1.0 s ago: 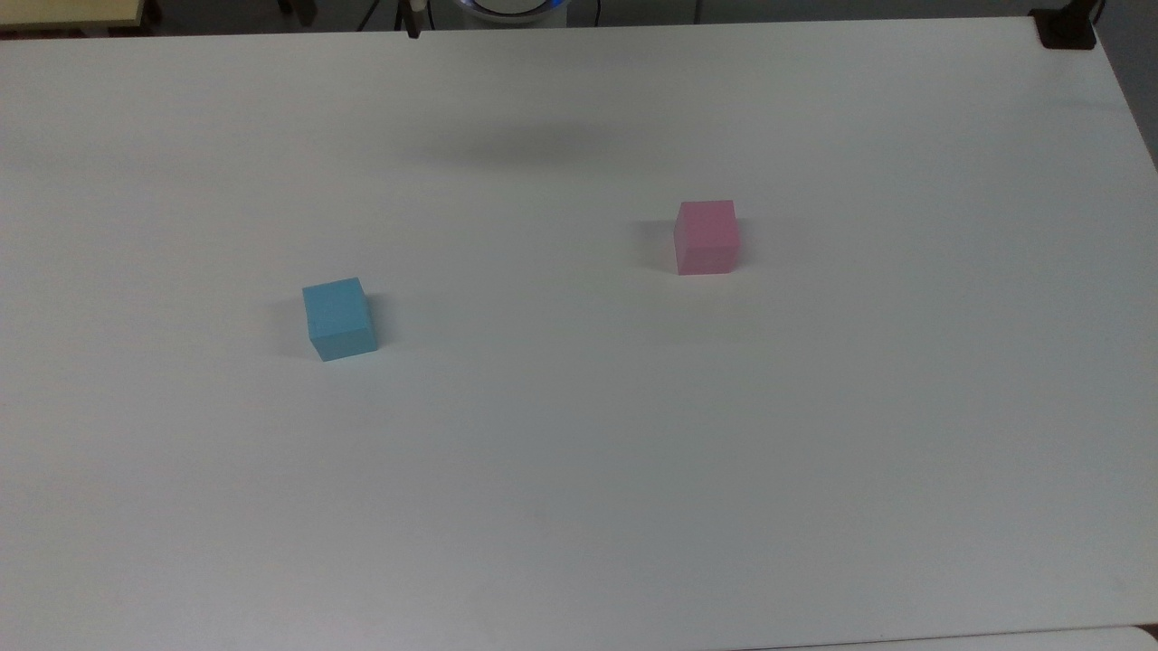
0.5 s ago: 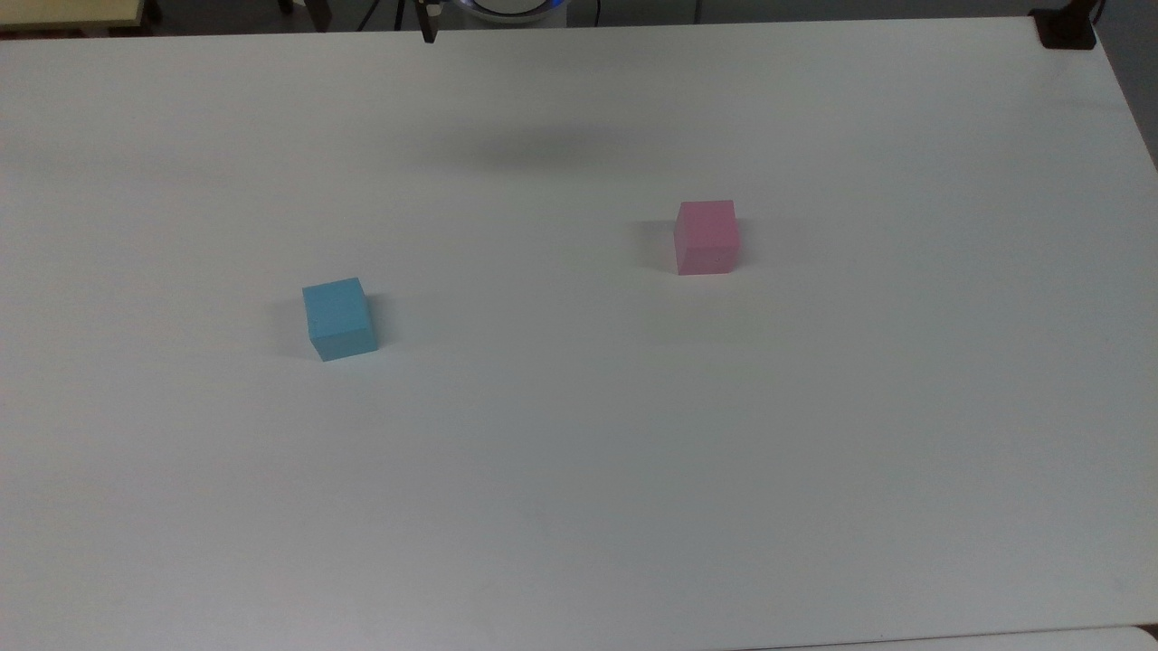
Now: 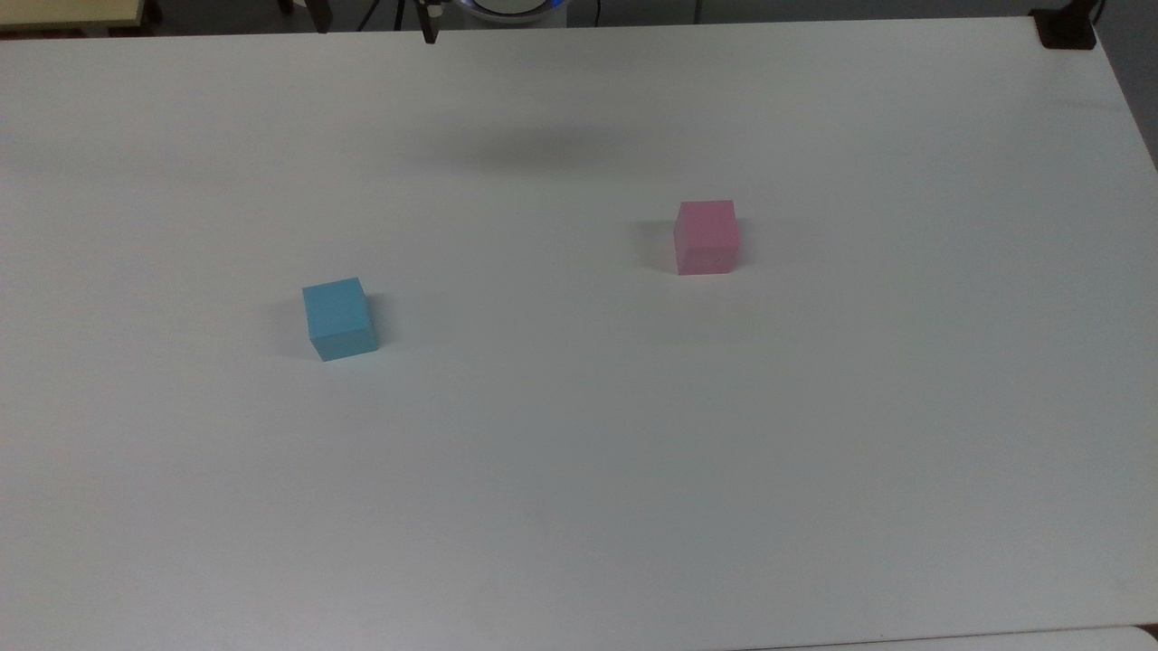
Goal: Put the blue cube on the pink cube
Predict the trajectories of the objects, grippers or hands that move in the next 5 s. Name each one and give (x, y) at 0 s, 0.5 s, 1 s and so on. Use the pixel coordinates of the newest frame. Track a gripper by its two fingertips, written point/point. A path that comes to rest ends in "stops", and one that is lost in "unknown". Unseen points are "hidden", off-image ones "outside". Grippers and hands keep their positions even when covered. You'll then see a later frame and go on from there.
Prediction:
blue cube: (338, 318) (338, 318) (338, 318) (338, 318) (338, 318) (338, 318) (353, 321) (441, 224) (567, 147) (673, 161) (701, 196)
gripper: (331, 32)/(429, 41) (324, 47)/(423, 51) (284, 108)/(382, 107) (274, 218)/(364, 221) (285, 276)/(370, 279) (292, 306)/(374, 308) (328, 316)/(378, 319) (396, 219)/(447, 218) (576, 128)/(628, 128) (663, 152)/(712, 154) (691, 189)/(738, 194)

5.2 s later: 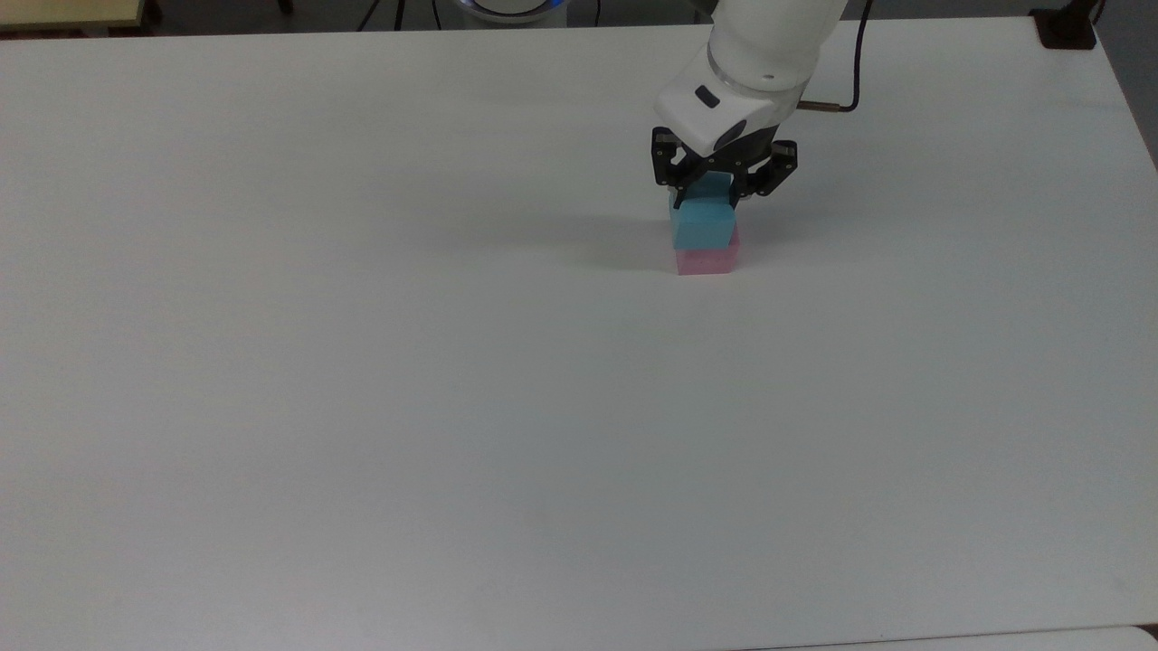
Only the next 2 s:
gripper: (688, 201)/(734, 207) (699, 203)/(745, 207) (686, 195)/(767, 204) (585, 145)/(674, 172) (392, 52)/(486, 88)

